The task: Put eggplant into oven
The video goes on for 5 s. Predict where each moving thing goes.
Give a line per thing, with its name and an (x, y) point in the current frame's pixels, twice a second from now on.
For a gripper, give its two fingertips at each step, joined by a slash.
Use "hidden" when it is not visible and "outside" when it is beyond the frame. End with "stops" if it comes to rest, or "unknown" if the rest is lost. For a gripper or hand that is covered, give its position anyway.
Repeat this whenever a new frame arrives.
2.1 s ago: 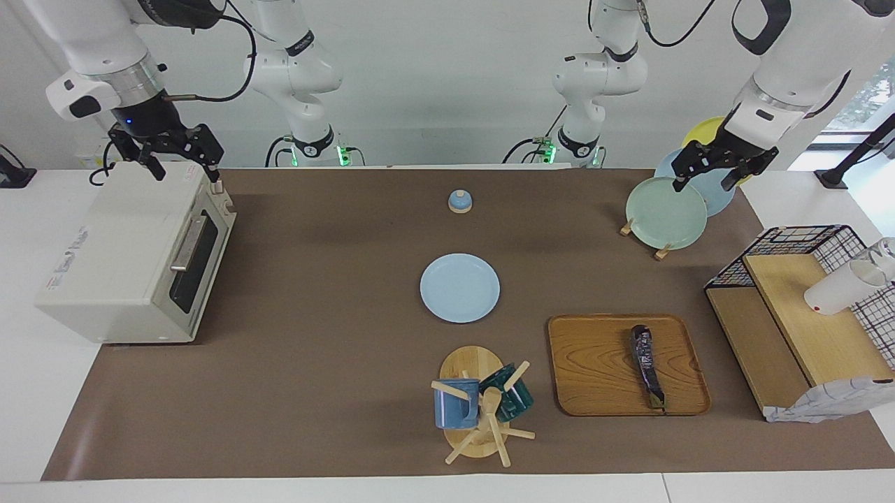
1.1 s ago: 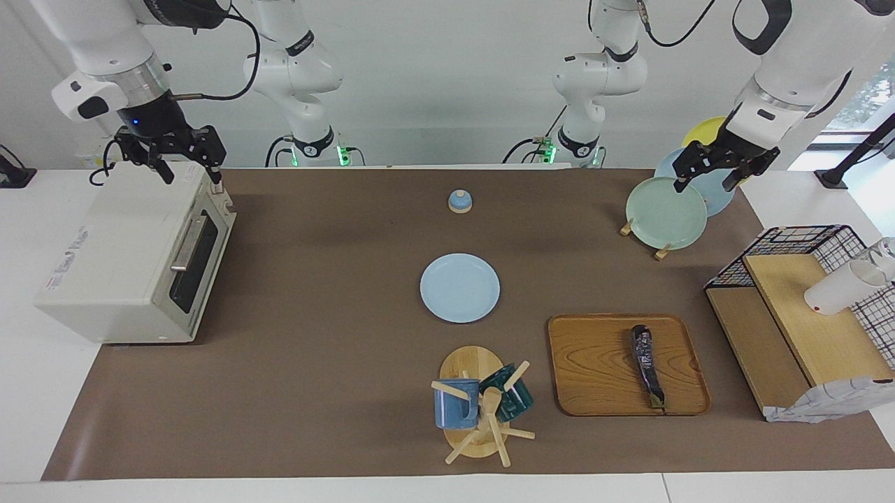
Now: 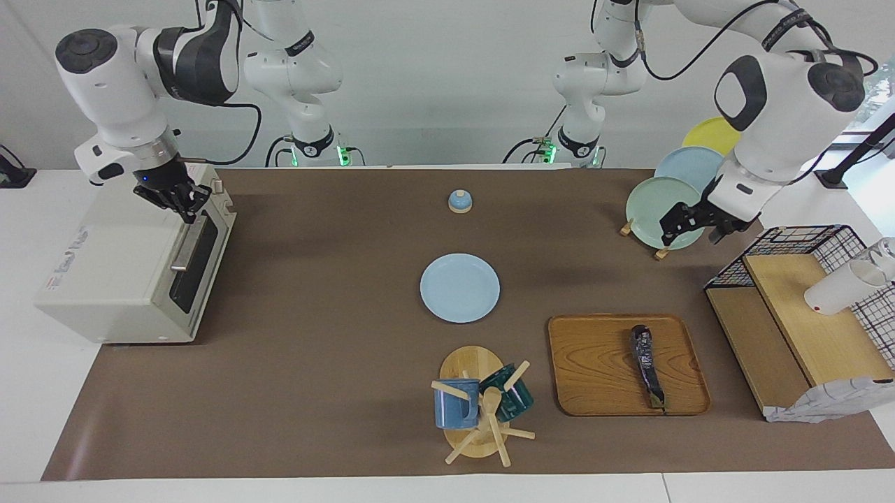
dark purple eggplant: (647, 365) (647, 365) (647, 365) (647, 365) (647, 365) (646, 355) (631, 321) (556, 274) (534, 273) (464, 276) (458, 283)
oven door with glass window: (197, 261) (197, 261) (200, 261) (211, 264) (229, 272) (242, 283) stops
robot's left gripper: (663, 264)/(706, 261) (631, 315)/(672, 314) (628, 348)/(668, 347) (622, 347)/(660, 346) (625, 348)/(652, 348) (633, 346)/(651, 347) (616, 288)/(636, 290) (518, 251)/(536, 252) (464, 253)/(480, 254) (449, 264)/(465, 265) (452, 258)/(486, 260)
robot's right gripper: (191, 226)/(191, 226) (197, 244)/(198, 244) (207, 246)/(207, 246) (242, 260)/(243, 260) (266, 287)/(266, 287) (276, 300)/(276, 300) (287, 298)/(288, 298) (274, 297)/(295, 299) (284, 296)/(309, 297) (287, 295)/(316, 296) (287, 295)/(316, 296)

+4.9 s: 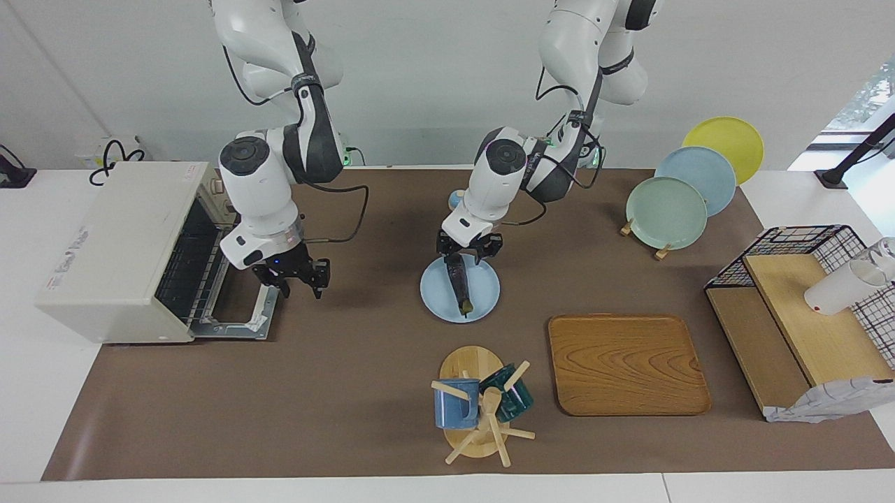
dark purple eggplant: (457, 282) (459, 285) (459, 285) (459, 285) (460, 285) (460, 285) (414, 289) (308, 284) (216, 266) (189, 262) (183, 261)
light blue plate: (460, 288) (460, 288) (460, 288) (460, 288) (460, 288) (460, 288) (412, 292) (303, 287) (214, 268) (190, 263) (185, 263)
robot's left gripper: (447, 263)/(473, 265) (524, 251)/(563, 256) (617, 259)/(659, 263) (658, 244)/(702, 245) (668, 214)/(715, 214) (665, 206)/(712, 206) (671, 191)/(719, 191) stops
robot's right gripper: (287, 295)/(316, 296) (324, 288)/(353, 289) (418, 282)/(448, 284) (490, 283)/(519, 283) (487, 289)/(508, 289) (488, 291)/(499, 292) (461, 292)/(462, 292) (343, 300)/(344, 300) (261, 262)/(262, 262) (228, 263)/(230, 263) (224, 265)/(229, 267)

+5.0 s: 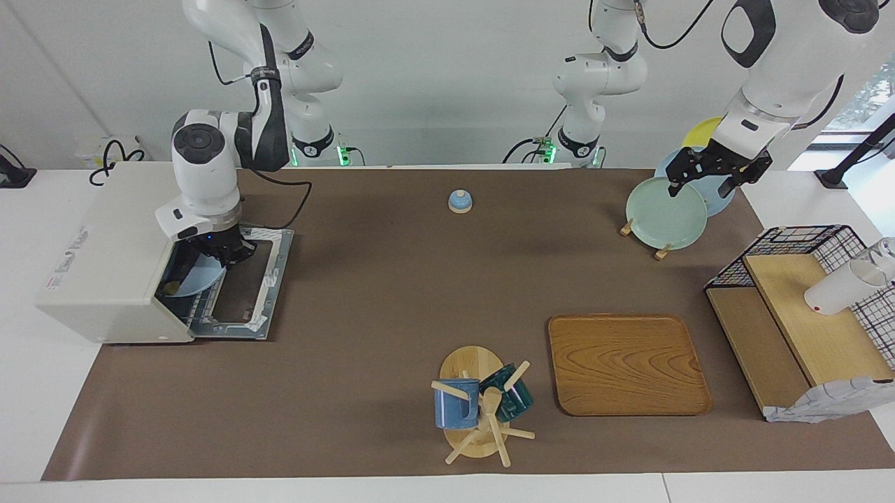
oven door with glass window: (243, 284) (243, 284) (243, 284) (243, 284) (242, 283) (236, 279) (212, 267) (199, 262) stops
robot's right gripper: (224, 265)/(229, 267) (231, 258)/(251, 262) (284, 283)/(285, 283) (292, 290)/(293, 290) (281, 290)/(282, 291) (267, 280)/(267, 280) (216, 257)/(217, 257) (190, 252)/(197, 252) (179, 234)/(214, 237) (165, 210)/(215, 212) (170, 199)/(221, 201)

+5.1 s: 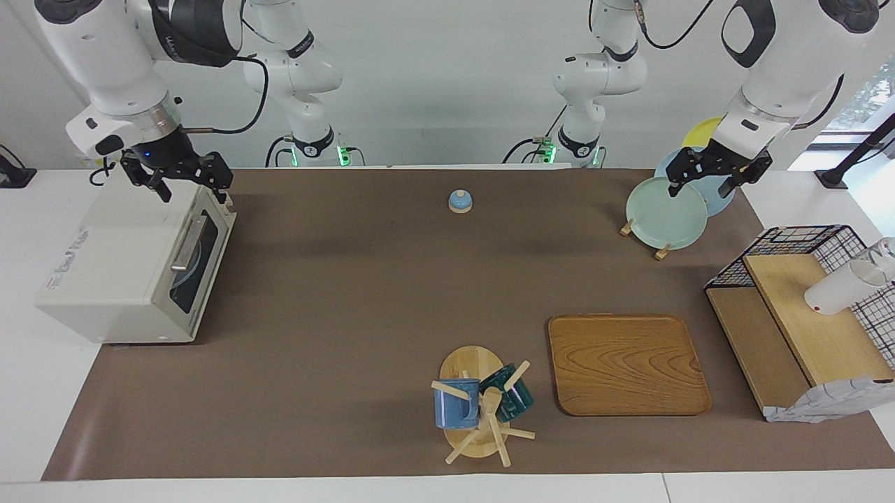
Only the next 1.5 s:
robot's right gripper: (168, 198)/(219, 200) (156, 192)/(207, 195) (150, 179)/(201, 182) (160, 181)/(211, 183)

